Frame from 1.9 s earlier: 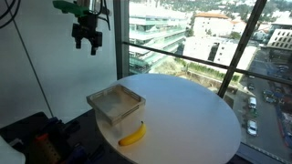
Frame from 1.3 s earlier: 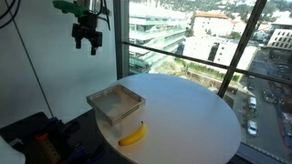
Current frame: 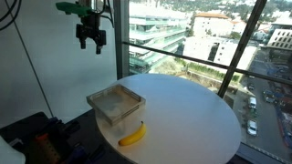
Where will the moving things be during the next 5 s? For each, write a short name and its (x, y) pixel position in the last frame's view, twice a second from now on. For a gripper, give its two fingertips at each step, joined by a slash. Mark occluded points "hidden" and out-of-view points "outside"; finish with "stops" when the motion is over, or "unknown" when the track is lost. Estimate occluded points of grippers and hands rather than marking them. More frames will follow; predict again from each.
gripper: (97, 54)/(84, 49) (102, 54)/(89, 50) (106, 56)/(95, 51) (111, 58)/(102, 53) (116, 62)/(108, 56) (119, 66)/(112, 60) (123, 74)/(116, 66) (126, 81)/(119, 73) (130, 85)/(123, 77) (135, 92)/(127, 83) (137, 99)/(129, 89)

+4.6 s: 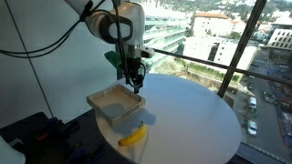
gripper: (135, 93)/(128, 85) (137, 100)/(129, 91) (136, 107)/(129, 97) (135, 114)/(129, 104) (138, 121)/(131, 110) (138, 121)/(131, 110) (138, 120)/(131, 109) (140, 120)/(133, 109) (139, 125)/(132, 114) (138, 134)/(131, 122) (138, 138)/(132, 125)

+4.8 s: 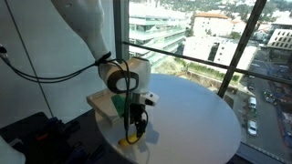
yellow banana: (135, 136) (135, 136) (135, 136) (135, 136) (135, 136) (135, 136) (136, 138) (137, 139) (138, 137) (139, 133) (139, 127)
gripper: (138, 137)/(132, 125) (138, 139)/(131, 127) (137, 142)/(131, 130) (140, 142)/(134, 130) (140, 142)/(134, 130) (139, 144)/(133, 131) (139, 145)/(134, 134) (138, 143)/(136, 138) (140, 141)/(138, 136) (141, 137)/(138, 132) (140, 132)/(138, 127)

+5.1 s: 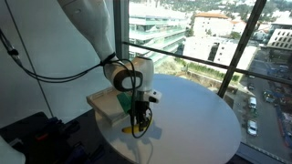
yellow banana: (139, 127) (140, 119) (138, 115) (135, 111) (133, 108) (130, 106) (127, 104) (124, 101) (122, 98) (120, 96) (117, 94)
gripper: (141, 131)/(138, 126) (142, 123)/(139, 118) (140, 117)/(137, 113) (136, 115)/(134, 111) (133, 112)/(132, 108) (131, 110)/(129, 106) (128, 108)/(126, 104) (126, 105)/(124, 101) (125, 102)/(122, 99) (122, 99)/(120, 96) (120, 96)/(117, 94)

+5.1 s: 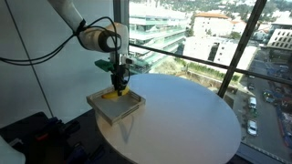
yellow banana: (116, 93) (114, 92) (113, 92) (111, 91) (112, 92) (113, 93) (113, 95) (114, 97) stops
gripper: (120, 96)/(116, 93) (118, 94)/(115, 92) (117, 92)/(114, 90) (115, 92)/(111, 90) (117, 93)/(113, 91) (118, 93)/(114, 91) (118, 97)/(114, 95) (119, 99)/(115, 97) stops

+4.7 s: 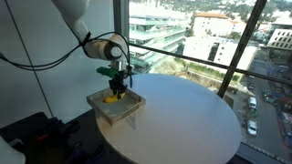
yellow banana: (114, 97) (114, 97) (115, 96) (116, 95) (116, 97) (122, 102) (129, 106) stops
gripper: (119, 99)/(115, 97) (119, 99)/(115, 98) (119, 97)/(115, 95) (120, 96)/(116, 95) (121, 98)/(117, 97) (122, 100)/(117, 98) (124, 99)/(115, 95) (124, 99)/(115, 95) (124, 99)/(115, 95) (124, 96)/(116, 93) (125, 92)/(117, 88)

